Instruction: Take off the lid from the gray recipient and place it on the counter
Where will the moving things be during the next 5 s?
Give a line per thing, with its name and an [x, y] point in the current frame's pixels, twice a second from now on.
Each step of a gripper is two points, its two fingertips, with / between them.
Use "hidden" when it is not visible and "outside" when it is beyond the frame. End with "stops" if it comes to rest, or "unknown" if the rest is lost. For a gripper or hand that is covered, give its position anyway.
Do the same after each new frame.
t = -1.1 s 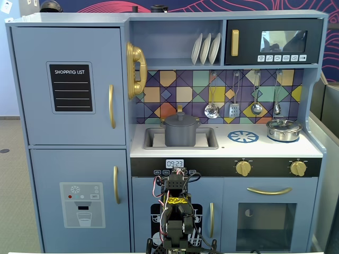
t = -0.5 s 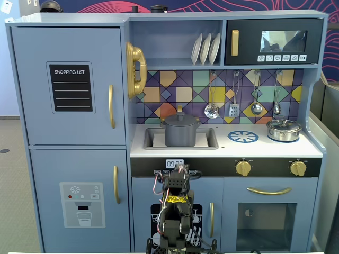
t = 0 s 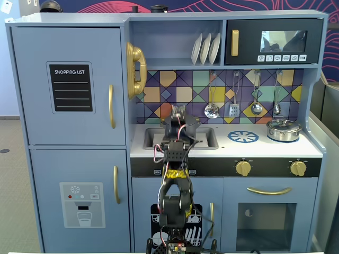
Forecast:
gray pot lid: [181, 120] [181, 120] [181, 120] [181, 120] [192, 122] [211, 127] [229, 131] [235, 139] [237, 143] stops
black robot gripper: [177, 127]/[180, 127] [174, 117]/[184, 117] [175, 116]/[187, 116] [177, 115]/[186, 115] [188, 118]/[195, 118] [207, 122]/[214, 122] [226, 126]/[233, 127] [233, 134]/[239, 135] [234, 138]/[244, 140] [224, 144]/[236, 147] [199, 160]/[205, 161]

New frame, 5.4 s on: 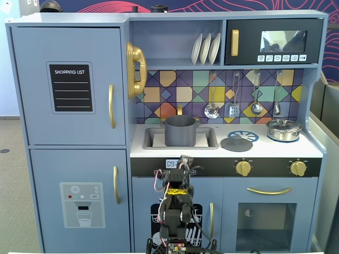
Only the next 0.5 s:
black robot gripper: [178, 172]/[180, 173] [176, 179]/[179, 179]

